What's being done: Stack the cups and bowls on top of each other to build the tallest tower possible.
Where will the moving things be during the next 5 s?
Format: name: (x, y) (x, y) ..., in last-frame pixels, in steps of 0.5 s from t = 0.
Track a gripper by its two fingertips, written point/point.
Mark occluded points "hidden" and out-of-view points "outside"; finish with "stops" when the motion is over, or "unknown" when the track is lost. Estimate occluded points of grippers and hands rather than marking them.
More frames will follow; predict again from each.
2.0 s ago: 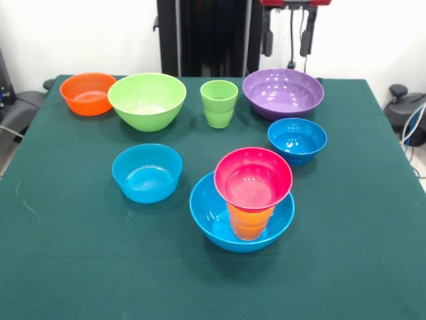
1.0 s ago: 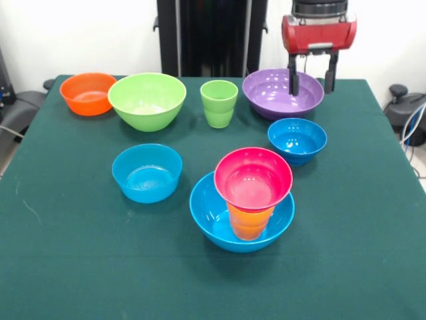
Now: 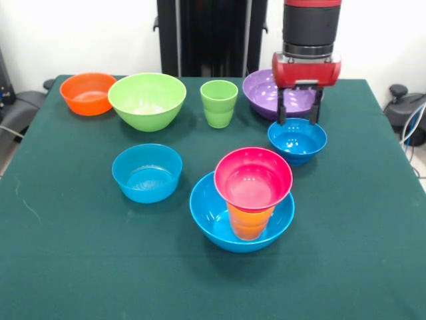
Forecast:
gripper: (310, 125)/(286, 125) (295, 126)/(271, 124) (284, 121)/(260, 118) (292, 114)/(268, 112) (272, 110)/(249, 107) (240, 100)/(217, 95) (235, 98)/(213, 94) (235, 105)/(213, 101) (231, 110)/(210, 106) (206, 110)/(186, 105) (182, 103)/(162, 98)

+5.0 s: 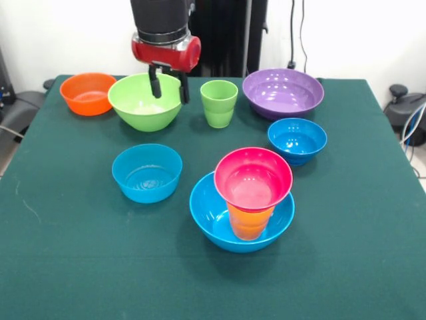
large green bowl: (147, 101) (147, 101) (147, 101) (147, 101) (147, 101) (158, 100) (176, 95) (173, 95) (160, 100) (152, 104) (152, 104)
gripper: (182, 103)/(161, 98) (188, 108)/(168, 104) (200, 108)/(181, 104) (191, 105)/(172, 100) (176, 99)/(158, 93) (186, 110)/(169, 105) (194, 117)/(177, 111) (194, 117)/(177, 111) (181, 103)/(164, 96) (166, 76)/(148, 67) (169, 75)/(151, 66)

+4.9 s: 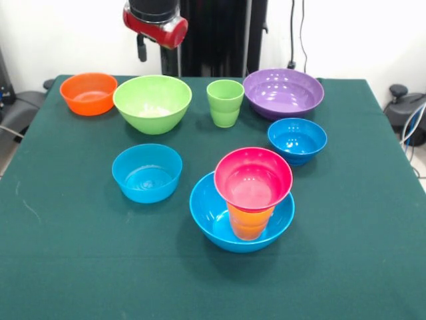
gripper: (164, 72)/(147, 63) (183, 81)/(165, 73) (203, 95)/(184, 88) (215, 110)/(197, 105) (220, 114)/(202, 109) (214, 112)/(196, 107) (199, 103)/(180, 97) (204, 106)/(185, 100) (214, 117)/(195, 111) (209, 116)/(191, 111) (198, 110)/(179, 104)

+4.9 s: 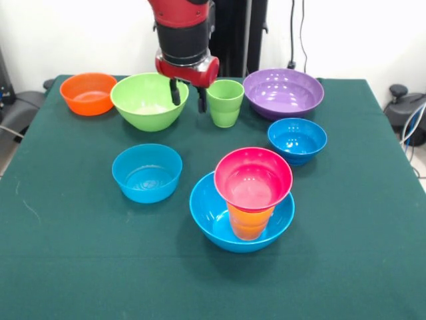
large green bowl: (150, 101) (150, 101) (150, 101) (150, 101) (150, 101) (150, 102) (146, 101) (141, 102) (116, 97) (125, 85) (149, 75)
gripper: (200, 112)/(181, 106) (191, 107)/(172, 101) (191, 111)/(172, 105) (190, 116)/(171, 110) (190, 121)/(172, 115) (187, 123)/(175, 119) (175, 120)/(174, 120) (170, 119)/(168, 118) (147, 104)/(147, 104) (153, 90)/(153, 90) (193, 77)/(193, 77)

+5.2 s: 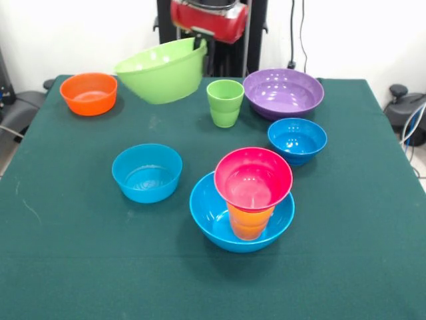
large green bowl: (162, 71) (186, 48) (182, 37) (175, 53) (193, 95) (249, 130) (281, 155) (258, 139) (235, 109) (221, 117) (221, 125)
gripper: (202, 74)/(202, 74) (226, 55)/(226, 55) (229, 42)/(229, 42) (226, 48)/(226, 48) (249, 93)/(249, 93) (303, 130)/(303, 130) (348, 160)/(348, 160) (324, 153)/(324, 153) (298, 119)/(298, 119) (279, 122)/(279, 122) (275, 135)/(275, 135)

